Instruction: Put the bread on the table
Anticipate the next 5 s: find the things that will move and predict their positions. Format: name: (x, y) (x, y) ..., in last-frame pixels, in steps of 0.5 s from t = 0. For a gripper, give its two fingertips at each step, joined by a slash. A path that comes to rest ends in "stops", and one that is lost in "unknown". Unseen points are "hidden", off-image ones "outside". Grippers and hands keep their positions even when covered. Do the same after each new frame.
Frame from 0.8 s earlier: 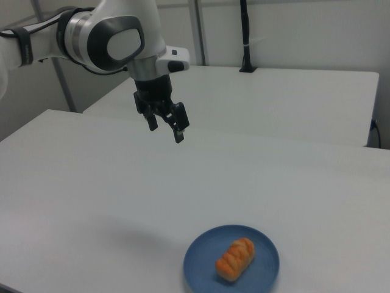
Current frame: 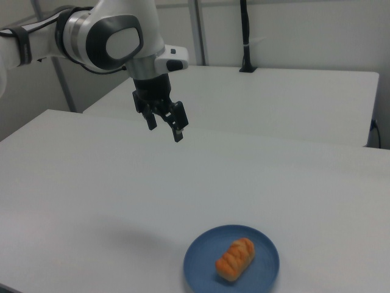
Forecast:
golden bread loaf: (235, 259) (235, 259) (235, 259) (235, 259) (235, 259) (235, 259) (235, 260) (236, 260) (230, 246) (222, 225) (212, 203)
black robot gripper: (152, 129)/(178, 141) (152, 130)/(177, 142) (167, 159)/(194, 173) (183, 193)/(214, 207) (200, 226)/(233, 241) (208, 241)/(242, 257) (216, 248)/(243, 262) (223, 255)/(243, 267) (220, 243)/(237, 253) (212, 223)/(228, 233) (203, 201)/(217, 210)

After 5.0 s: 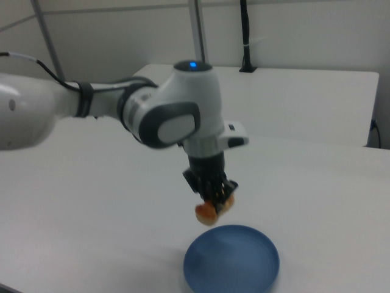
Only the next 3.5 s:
golden bread loaf: (214, 206) (174, 160) (150, 172) (129, 193) (108, 213) (109, 214) stops
black robot gripper: (205, 204)/(219, 213) (165, 158)/(178, 165) (141, 170)/(155, 177) (120, 191)/(134, 197) (101, 208)/(115, 214) (110, 182)/(129, 189) (120, 156)/(142, 164) (127, 137)/(152, 145)

